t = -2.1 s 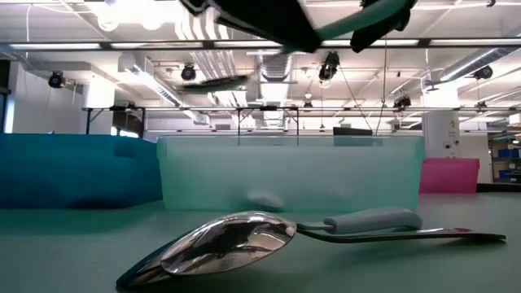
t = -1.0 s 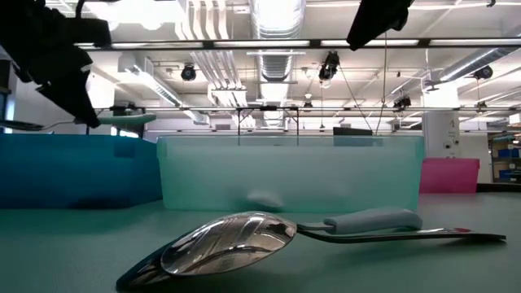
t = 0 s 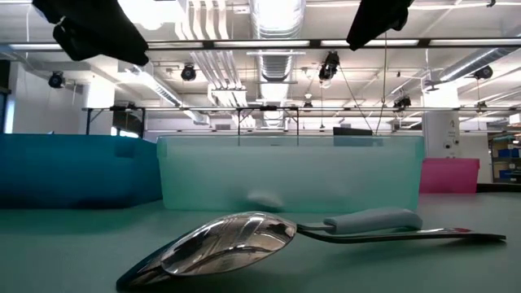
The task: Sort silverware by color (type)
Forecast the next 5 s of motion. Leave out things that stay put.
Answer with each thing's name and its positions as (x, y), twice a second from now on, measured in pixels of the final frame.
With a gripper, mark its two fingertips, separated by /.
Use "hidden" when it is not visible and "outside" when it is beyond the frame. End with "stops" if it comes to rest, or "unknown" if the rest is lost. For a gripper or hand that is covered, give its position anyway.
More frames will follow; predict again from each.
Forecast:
translucent mint-green bin: (291, 173) (291, 173) (291, 173) (306, 173) (310, 173) (310, 173) (310, 173) (301, 173) stops
robot's left gripper: (145, 62)/(144, 51) (151, 65)/(150, 53) (154, 74)/(153, 63) (154, 74)/(153, 63) (151, 74)/(149, 62) (143, 71)/(140, 58) (142, 70)/(139, 58) (142, 70)/(139, 57) (142, 70)/(139, 57) (142, 71)/(139, 58) (138, 73)/(135, 60)
robot's right gripper: (350, 43)/(352, 49) (337, 34)/(343, 43) (352, 112)/(349, 122) (360, 87)/(349, 97) (375, 64)/(363, 75) (416, 197)/(399, 197) (434, 194)/(410, 194) (398, 191)/(375, 191) (404, 203)/(374, 198) (394, 203)/(366, 197) (388, 236)/(358, 226)

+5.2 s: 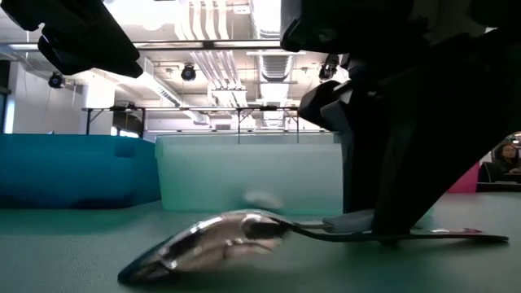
gray-handled spoon: (288, 234) (317, 220) (297, 59) (301, 112) (293, 193) (291, 198) stops
all-metal spoon: (313, 243) (337, 231) (343, 230) stops
robot's left gripper: (138, 73)/(134, 60) (138, 74)/(134, 61) (137, 74)/(134, 61) (137, 75)/(133, 63) (136, 77)/(132, 66) (135, 78)/(132, 66) (128, 81)/(123, 69) (125, 82)/(119, 69) stops
robot's right gripper: (383, 235)/(360, 228) (381, 226)/(375, 224) (351, 81)/(347, 85) (312, 114)/(311, 114) (323, 130)/(321, 131) (384, 42)/(363, 65) (332, 136)/(315, 146) (300, 207)/(292, 199) (301, 234)/(295, 222) (304, 248)/(296, 235) (299, 240)/(292, 229)

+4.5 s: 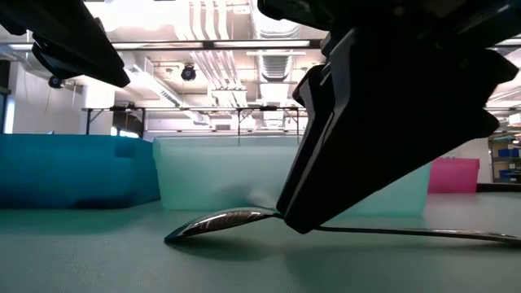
gray-handled spoon: (288, 196) (288, 196) (291, 196) (295, 197) (298, 197) stops
all-metal spoon: (345, 228) (345, 228) (360, 223) (351, 223) (335, 216) (325, 212) stops
translucent mint-green bin: (293, 174) (293, 174) (296, 174) (304, 173) (309, 173) (312, 173) (312, 173) (310, 173) (307, 173) stops
robot's left gripper: (125, 83)/(118, 70) (124, 83)/(118, 71) (124, 84)/(118, 71) (123, 84)/(117, 71) (123, 84)/(116, 72) (118, 85)/(110, 72) (118, 85)/(110, 72) (114, 87)/(106, 75) (112, 90)/(103, 78) stops
robot's right gripper: (304, 248)/(296, 235) (299, 240)/(292, 229) (310, 219)/(302, 210) (328, 214)/(316, 206) (347, 226)/(335, 215) (319, 106)/(310, 113) (374, 116)/(352, 128) (321, 184)/(314, 180) (304, 193)/(302, 186) (314, 192)/(309, 188) (308, 230)/(304, 220)

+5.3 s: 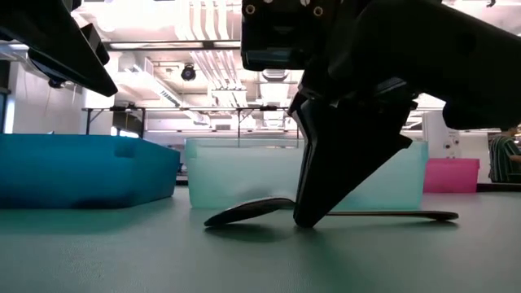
all-metal spoon: (331, 212) (348, 134) (383, 69) hidden hidden hidden hidden hidden hidden hidden hidden
robot's left gripper: (110, 93)/(101, 82) (110, 93)/(102, 82) (116, 90)/(107, 79) (151, 89)/(147, 82) (165, 76)/(163, 68) (175, 69)/(175, 60) (163, 71)/(162, 65) (154, 70)/(153, 65) (148, 75)/(146, 72) (150, 71)/(149, 68) (154, 60)/(154, 55)
robot's right gripper: (310, 234)/(309, 233) (322, 148)/(322, 148) (365, 75)/(365, 75) (387, 124)/(387, 124) (390, 136)/(394, 134) (370, 95)/(374, 98) (379, 106)/(383, 109) (380, 132)/(384, 136) (391, 153)/(395, 156) (391, 154)/(395, 157) (388, 138)/(392, 142)

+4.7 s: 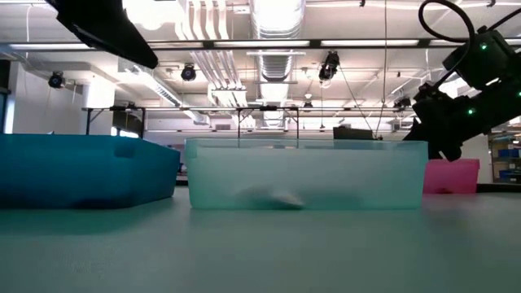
robot's left gripper: (155, 66)/(154, 63) (153, 59)/(153, 53) (155, 57)/(155, 52) (158, 55)/(159, 50) (164, 62)/(165, 58) (152, 72)/(149, 67) (138, 99)/(136, 94) (144, 100)/(145, 98) (138, 109)/(142, 107) stops
robot's right gripper: (391, 154)/(395, 157) (387, 117)/(390, 122) (396, 74)/(397, 82) stops

